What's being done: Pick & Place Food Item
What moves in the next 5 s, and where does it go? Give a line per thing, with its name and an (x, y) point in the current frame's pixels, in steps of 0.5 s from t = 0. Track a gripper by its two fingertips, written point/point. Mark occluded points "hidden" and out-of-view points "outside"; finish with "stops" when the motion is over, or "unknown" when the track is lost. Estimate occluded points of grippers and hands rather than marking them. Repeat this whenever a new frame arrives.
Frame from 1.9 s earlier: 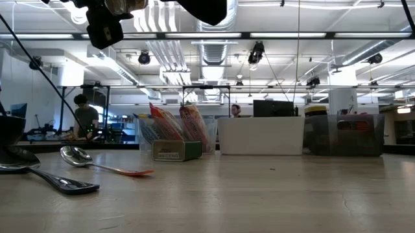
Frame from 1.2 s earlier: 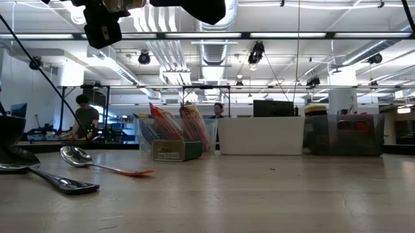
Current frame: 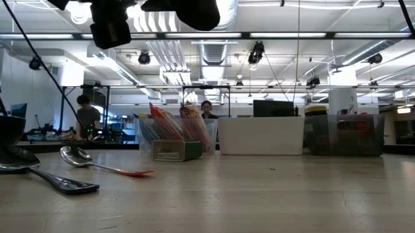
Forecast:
robot's left gripper: (131, 3)/outside outside outside outside outside outside outside outside outside outside outside
robot's right gripper: (144, 9)/outside (145, 10)/outside outside (141, 3)/outside outside outside outside outside outside outside outside

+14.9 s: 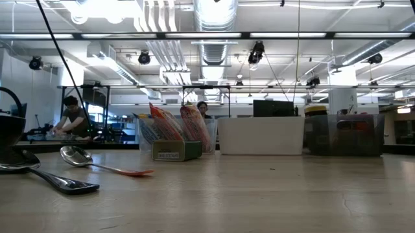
small glass jar: hidden hidden hidden (146, 2) (192, 13) (283, 32) (309, 39) (326, 80) (322, 104) (323, 120) (323, 133)
robot's right gripper: outside outside outside outside (177, 3)/(192, 18) (277, 27)/(287, 32) (302, 36)/(314, 39) (321, 78)/(333, 77) (319, 101)/(326, 101) (321, 114)/(328, 114) (327, 131)/(334, 132)

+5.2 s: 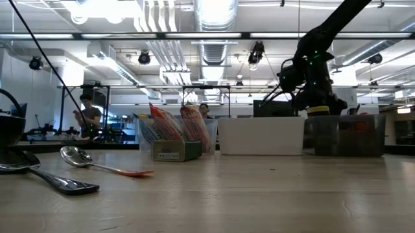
robot's left gripper: outside outside outside outside outside outside outside (111, 4)/outside (108, 63)/(63, 54) (119, 122)/(62, 138) (123, 138)/(74, 149)
robot's right gripper: (325, 134)/(331, 134) (324, 134)/(330, 135) (323, 134)/(330, 135) (321, 133)/(332, 135) (323, 125)/(334, 128) (318, 108)/(331, 110) (312, 76)/(324, 82) (275, 36)/(284, 51) (267, 31)/(278, 48) (263, 48)/(274, 62) (265, 33)/(275, 52)

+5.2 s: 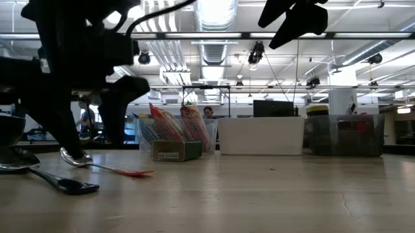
metal spoon with orange handle: (102, 164) (102, 164) (99, 165) (100, 140) (124, 77) (140, 30) (134, 9) (137, 5) (143, 2) (183, 19) (240, 32)
robot's left gripper: (121, 146)/(81, 156) (110, 164)/(78, 173) (86, 173)/(82, 174) (74, 160)/(74, 160) (124, 80)/(124, 80) (134, 36)/(134, 36) (130, 8)/(130, 8) (136, 11)/(136, 11) (134, 8)/(134, 8) outside outside
robot's right gripper: (262, 29)/(272, 49) (260, 28)/(270, 48) (254, 20)/(264, 43) (253, 24)/(260, 44) (239, 20)/(236, 26) outside (185, 5)/outside (183, 4)/outside (183, 12)/(183, 12) (197, 24)/(197, 23) (252, 38)/(252, 38)

